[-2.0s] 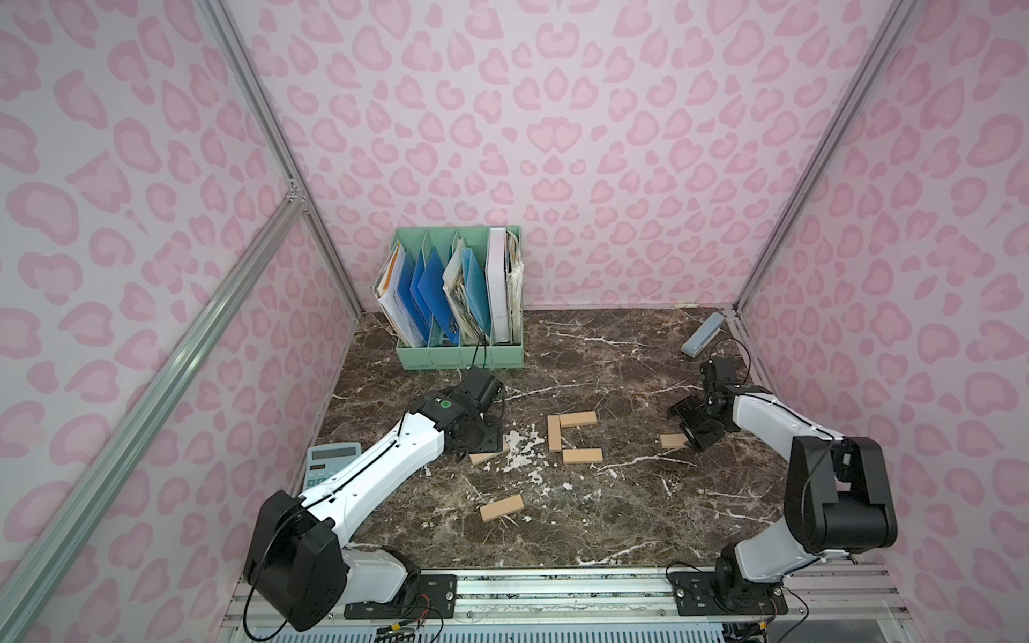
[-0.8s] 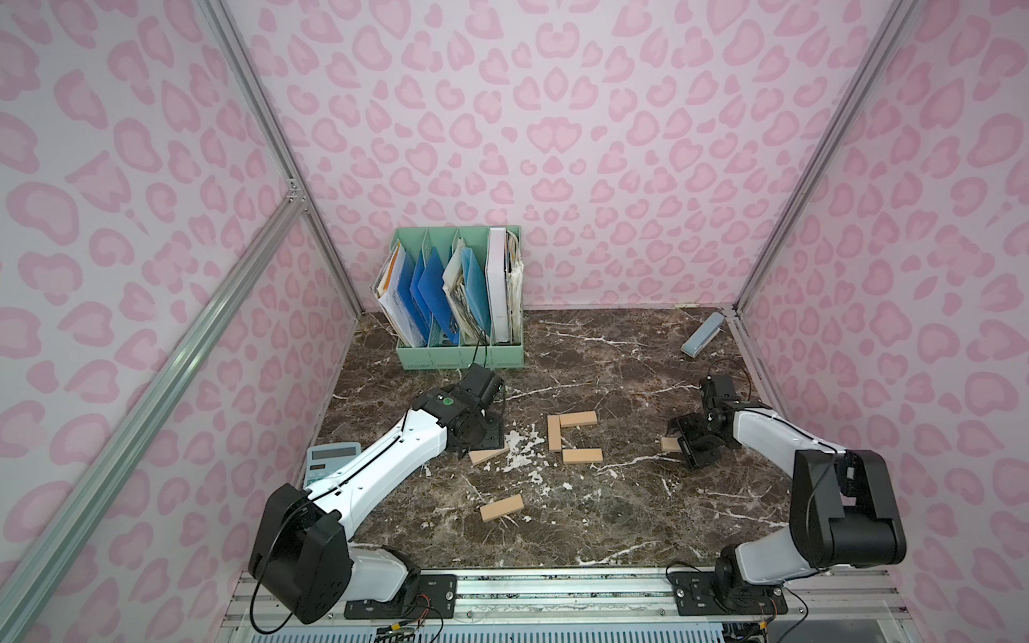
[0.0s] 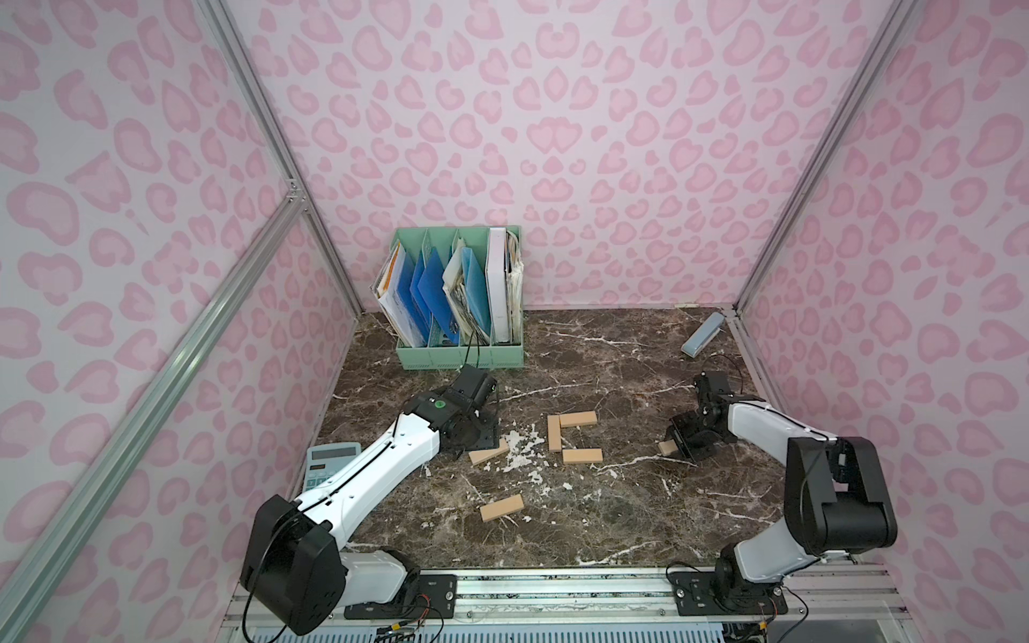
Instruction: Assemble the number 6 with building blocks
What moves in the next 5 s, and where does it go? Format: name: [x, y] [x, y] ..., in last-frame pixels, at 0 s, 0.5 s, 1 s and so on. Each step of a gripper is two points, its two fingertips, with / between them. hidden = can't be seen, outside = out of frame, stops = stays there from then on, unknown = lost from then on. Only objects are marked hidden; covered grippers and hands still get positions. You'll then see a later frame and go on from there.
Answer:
wooden block: [677, 444] [652, 472] [625, 486] [613, 488] [608, 487] stops
robot's left gripper: [462, 439]/[492, 436] [459, 442]/[490, 439] [455, 448]/[487, 444] [450, 455]/[481, 450] stops
robot's right gripper: [667, 442]/[673, 453] [640, 476]/[652, 483] [613, 495]/[626, 496] [607, 497]/[619, 497] [600, 495]/[612, 494] stops

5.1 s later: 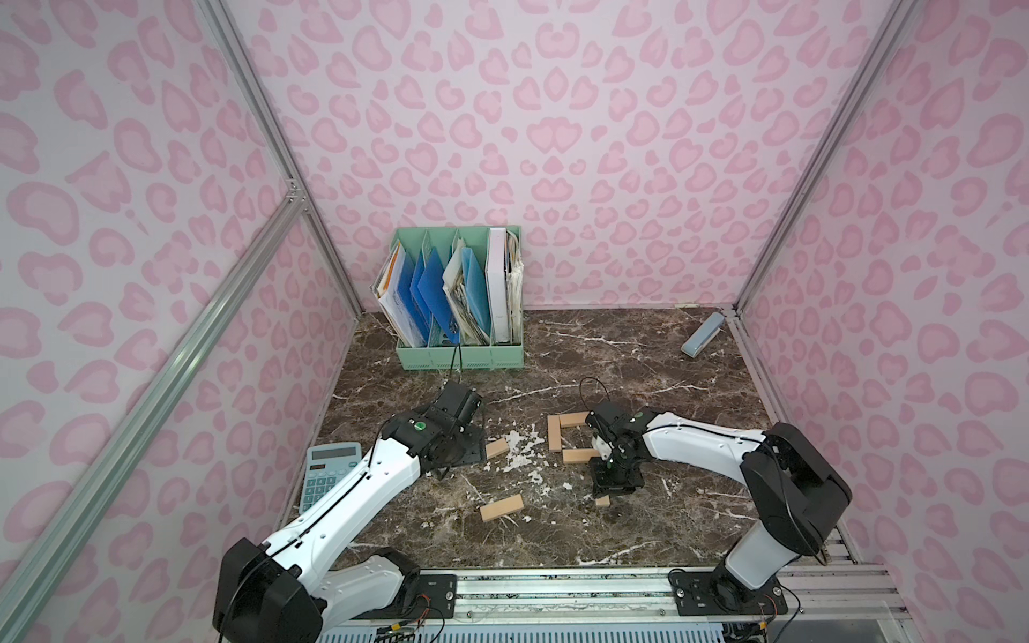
robot's right gripper: [595, 496]/[607, 496] [595, 496]/[607, 495] [596, 495]/[608, 495] [596, 493]/[608, 492] [594, 493]/[609, 492] [588, 491]/[614, 490] [603, 476]/[604, 477] [618, 484]/[619, 484] [615, 479]/[616, 479] [611, 473]/[613, 473] [607, 465]/[609, 465]

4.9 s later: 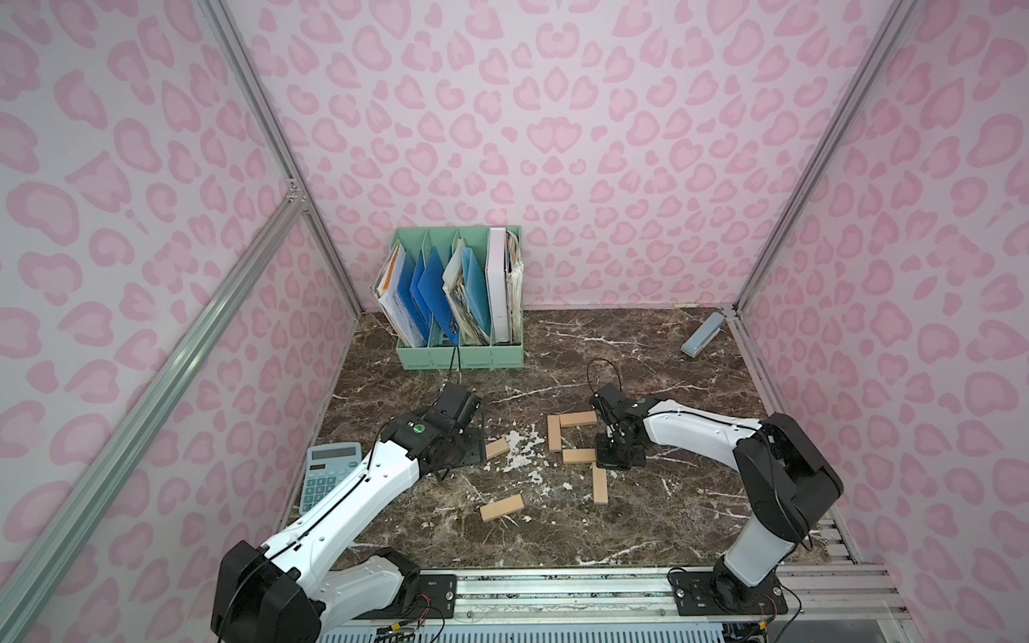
wooden block: [502, 508] [502, 508] [502, 508] [502, 508] [502, 508] [502, 508] [502, 508] [502, 508] [516, 508] [533, 490] [544, 471]
robot's left gripper: [448, 455]/[480, 449] [448, 455]/[480, 449] [448, 455]/[481, 450] [492, 476]/[517, 491] [510, 478]/[528, 499] [506, 498]/[518, 522] [502, 497]/[513, 521] [503, 500]/[509, 516] [515, 503]/[520, 516] [539, 494]/[544, 507] [545, 463]/[555, 471]
robot's right gripper: [608, 466]/[609, 466] [606, 463]/[607, 464] [607, 463]/[617, 464] [652, 422]/[679, 431] [662, 428]/[689, 437] [661, 421]/[688, 430] [656, 417]/[682, 427] [662, 414]/[686, 424] [667, 411]/[690, 421] stops

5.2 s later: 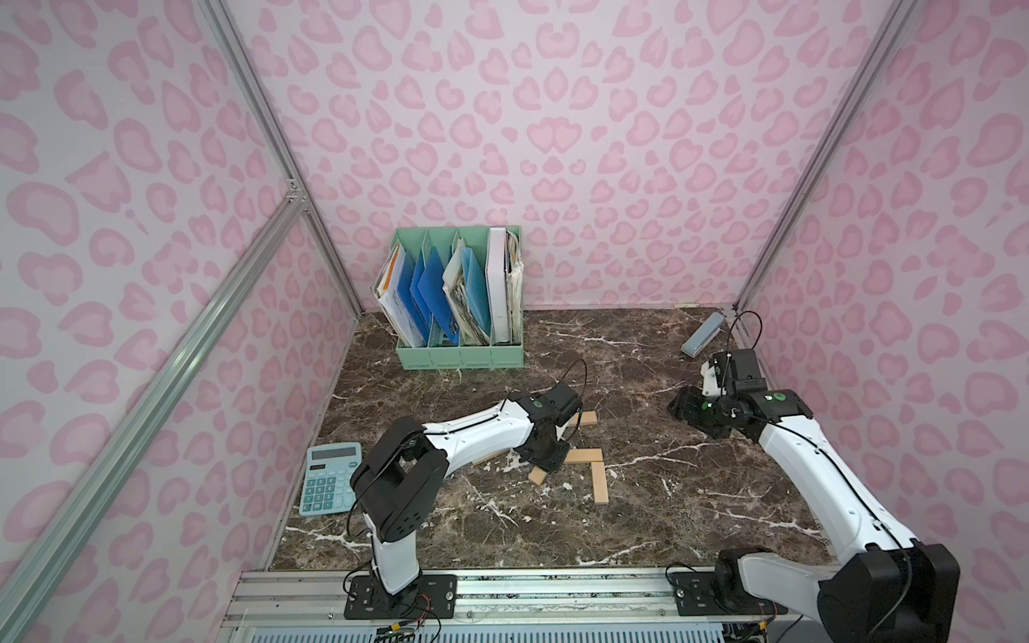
robot's left gripper: [542, 460]/[554, 466] [545, 464]/[558, 467] [544, 468]/[556, 470] [549, 468]/[562, 469] [547, 468]/[564, 469] [525, 462]/[540, 461] [522, 473]/[536, 472] [527, 468]/[540, 467] stops

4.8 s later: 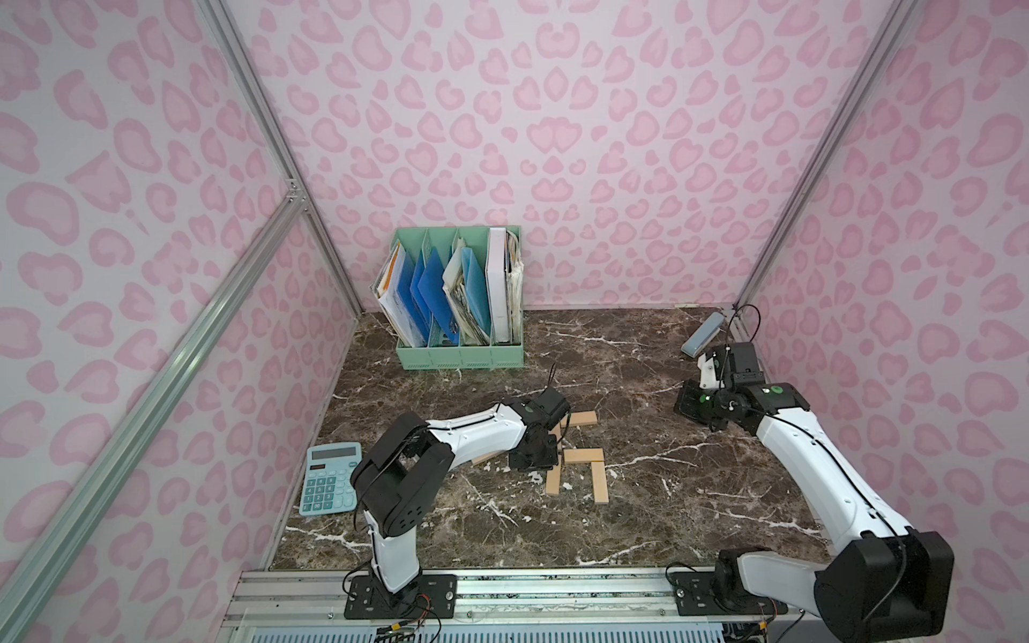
robot's left gripper: [534, 468]/[547, 466] [534, 468]/[546, 467] [535, 469]/[547, 468] [529, 475]/[541, 473] [533, 480]/[545, 478] [534, 481]/[545, 479] [537, 480]/[548, 479] [533, 481]/[545, 479] [487, 425]/[508, 428] [497, 441]/[512, 450] [485, 443]/[499, 454]

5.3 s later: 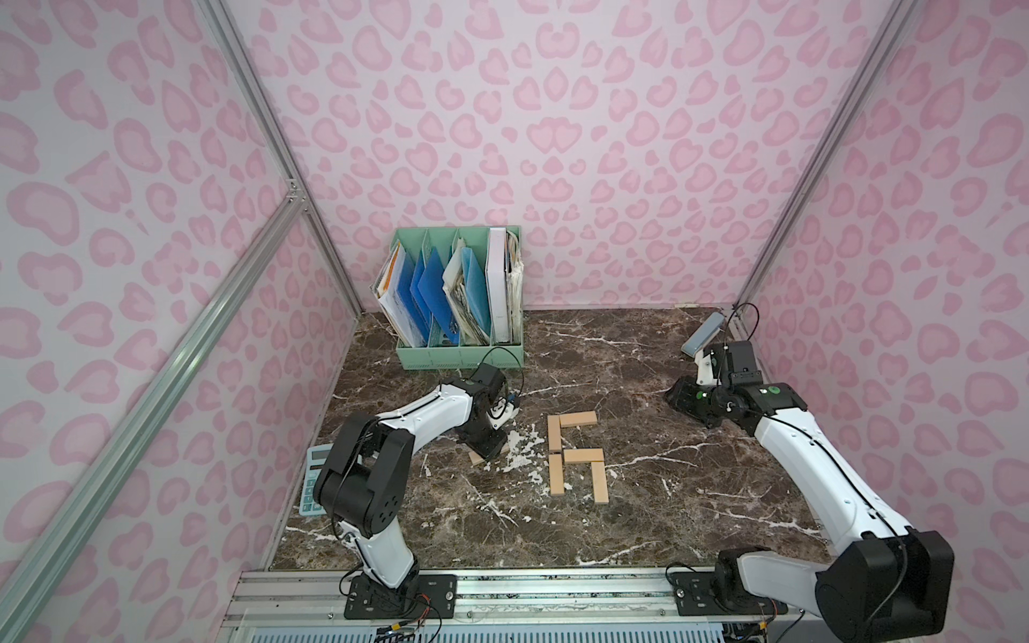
wooden block: [489, 452] [489, 452] [531, 453] [563, 489] [577, 502] stops
robot's left gripper: [483, 446]/[497, 457] [485, 451]/[493, 457] [531, 446]/[538, 456] [564, 497]/[567, 509] [575, 495]/[577, 508] [566, 503]/[568, 516] [570, 500]/[573, 513] [571, 497]/[573, 510] [572, 496]/[574, 509] [569, 488]/[573, 511] [565, 424]/[577, 452]
robot's right gripper: [664, 396]/[679, 403] [665, 396]/[679, 403] [663, 393]/[677, 400] [665, 395]/[679, 402] [665, 396]/[678, 403] [663, 396]/[676, 403] [662, 395]/[676, 402] [661, 394]/[675, 401] [661, 394]/[675, 402] [662, 394]/[675, 401] [665, 367]/[689, 379]

